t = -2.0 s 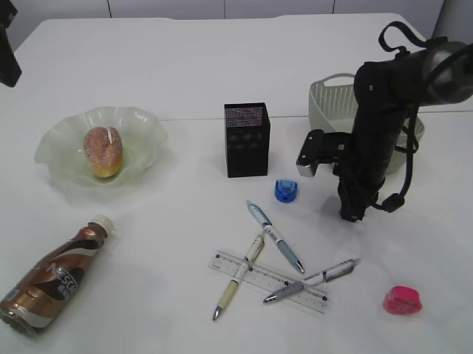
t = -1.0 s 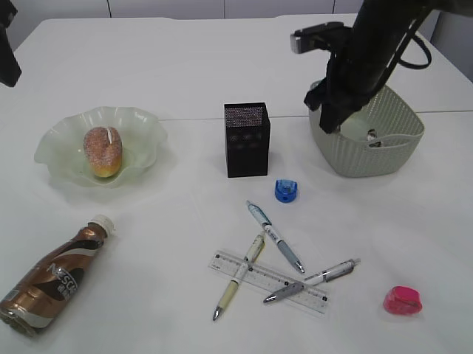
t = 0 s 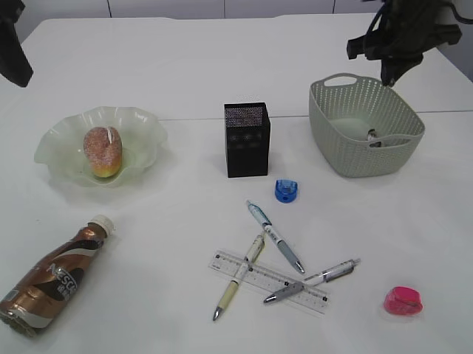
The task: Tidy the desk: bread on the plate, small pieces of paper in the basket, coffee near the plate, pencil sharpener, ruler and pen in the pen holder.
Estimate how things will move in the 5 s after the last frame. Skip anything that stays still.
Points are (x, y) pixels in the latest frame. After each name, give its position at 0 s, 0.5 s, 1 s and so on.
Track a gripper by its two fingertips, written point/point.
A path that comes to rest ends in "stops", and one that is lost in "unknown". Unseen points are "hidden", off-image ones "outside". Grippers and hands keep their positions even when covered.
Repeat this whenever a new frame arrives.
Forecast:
small crumpled paper piece: (390, 82) (386, 91) (380, 95) (346, 122) (338, 129) stops
robot's left gripper: outside/(20, 79) outside/(20, 79) outside/(20, 79) outside/(20, 79) outside/(21, 79) outside/(24, 79) outside/(21, 78) outside/(29, 160) (32, 203)/(74, 213) (40, 234)/(79, 246) (51, 251)/(89, 263)
robot's right gripper: (388, 79)/(390, 79) (383, 93)/(385, 93) (376, 93)/(382, 93) (358, 94)/(393, 91) (391, 14)/(431, 13) outside outside outside outside outside outside

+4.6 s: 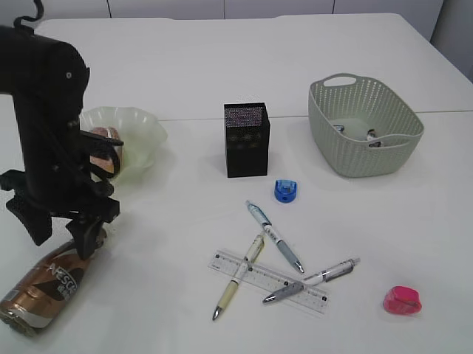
brown Nescafe coffee bottle: (55, 279) (58, 281) (59, 281) (58, 280) (57, 281) (53, 276) (47, 241) (46, 172) (24, 160) (33, 167) (43, 178)
robot's left gripper: (42, 241)/(80, 253) (54, 258)/(92, 269) (59, 260)/(96, 271) (60, 263)/(96, 274) (66, 271)/(90, 278) (71, 261)/(91, 266) (53, 225)/(76, 227) (47, 154)/(69, 155) (9, 138)/(32, 139) (34, 168)/(56, 169) (42, 162)/(64, 163)

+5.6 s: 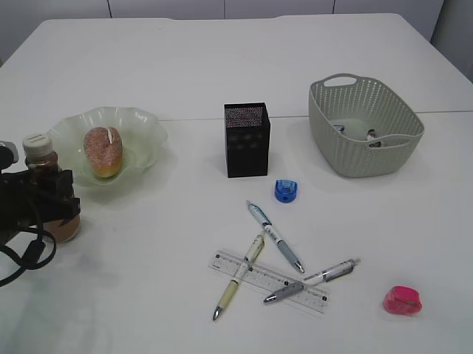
robot's left gripper: (52, 177)/(73, 179) (52, 177)/(73, 179) (52, 177)/(73, 179) (50, 177)/(76, 179) (45, 172)/(79, 174) (38, 184)/(73, 187) (27, 155)/(63, 158) (2, 113)/(41, 115) outside/(5, 73) outside outside

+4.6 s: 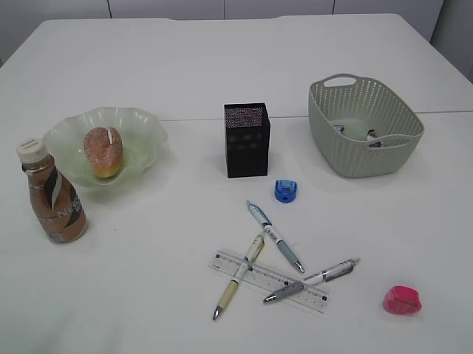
robot's right gripper: outside outside outside outside (438, 254)/(438, 217) (424, 276)/(418, 238) (417, 298)/(408, 257) (409, 302)/(401, 262) (398, 299)/(392, 260) (403, 293)/(398, 251) (409, 310)/(404, 267)

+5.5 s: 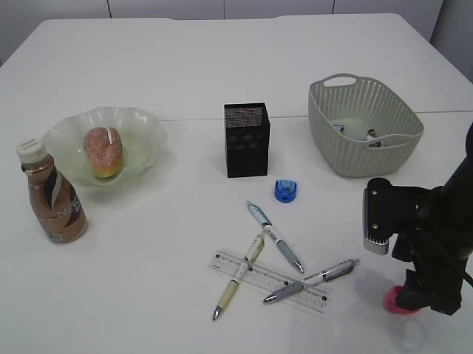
pink pencil sharpener: (402, 300) (402, 300) (402, 300) (402, 300) (402, 300) (402, 300) (402, 300) (406, 308) (401, 301) (369, 261) (358, 193)
robot's right gripper: (406, 305)/(401, 262) (404, 309)/(399, 266) (403, 314)/(398, 271) (401, 317)/(396, 275) (404, 322)/(399, 280) (405, 324)/(399, 282) (404, 313)/(401, 291) (406, 316)/(405, 302) (397, 310)/(397, 299) (355, 264)/(362, 258) (357, 200)/(367, 197)

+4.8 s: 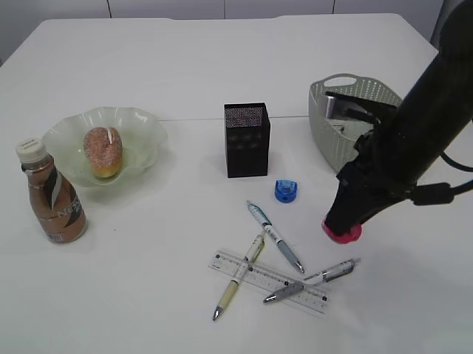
pink pencil sharpener: (342, 229) (382, 139) (324, 107) (279, 95) (262, 96) (252, 110) hidden hidden hidden hidden hidden
robot's right gripper: (335, 228)/(344, 225) (372, 139)/(385, 137) (315, 105)/(327, 103) (272, 94)/(283, 93) (257, 93)/(267, 93) (245, 107)/(255, 107) (242, 111)/(255, 111) (238, 103)/(258, 102) (270, 39)/(293, 35) (298, 48)/(328, 48) (298, 117)/(329, 118)

